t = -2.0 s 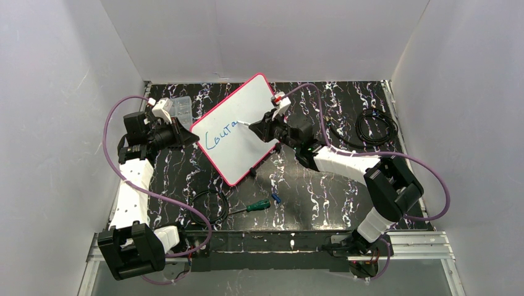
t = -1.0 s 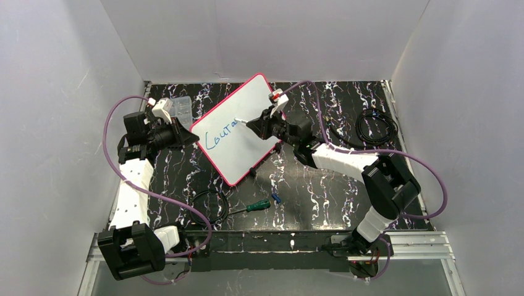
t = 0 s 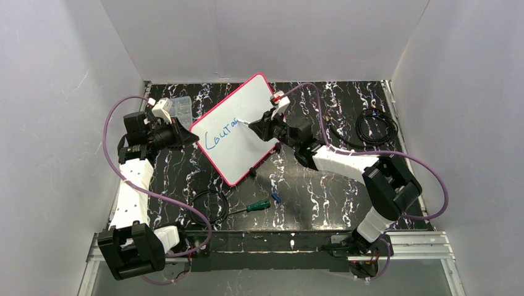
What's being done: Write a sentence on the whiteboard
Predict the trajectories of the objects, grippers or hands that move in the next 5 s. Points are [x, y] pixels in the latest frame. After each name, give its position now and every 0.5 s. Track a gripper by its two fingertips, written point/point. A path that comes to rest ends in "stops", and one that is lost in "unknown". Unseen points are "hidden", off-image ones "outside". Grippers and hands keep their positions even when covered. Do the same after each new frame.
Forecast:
white marker pen: [247, 123] [247, 122] [251, 128] [251, 135] [249, 125] stops
robot's right gripper: [251, 123]/[252, 123] [250, 120]/[251, 120] [254, 128]/[255, 128] [253, 135]/[254, 135] [251, 119]/[252, 118] [252, 121]/[253, 121] [254, 120]/[255, 120] [254, 117]/[255, 117] [251, 118]/[252, 118] [252, 122]/[253, 121] [254, 124]/[254, 124]

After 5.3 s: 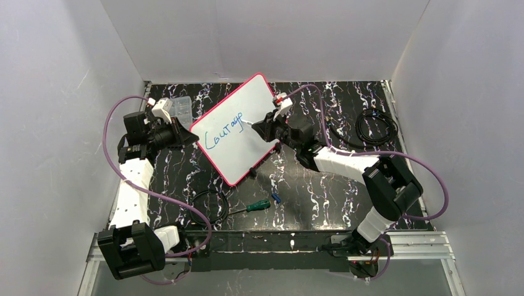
white marker pen: [251, 123] [255, 119] [261, 114] [263, 113] [262, 113] [261, 109] [264, 107] [263, 107] [262, 106] [264, 112] [264, 110]
robot's right gripper: [254, 124]/[255, 123] [255, 121]/[256, 121] [262, 115]/[263, 115] [265, 114]/[266, 114] [265, 112]/[265, 112] [264, 110]/[265, 109] [267, 107]/[267, 107] [265, 107]/[266, 106] [265, 106]/[266, 106] [267, 113]/[267, 113] [268, 111]/[268, 111]

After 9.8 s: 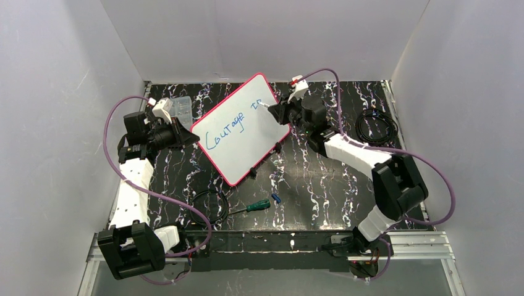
white marker pen: [268, 106] [264, 128] [253, 148] [245, 154] [245, 156] [247, 162] stops
robot's right gripper: [270, 107]/[271, 106] [273, 121]/[274, 121] [254, 148]/[254, 148] [246, 153]/[247, 153] [246, 153]/[246, 152] [248, 164]/[249, 163] [252, 162]/[253, 162] stops

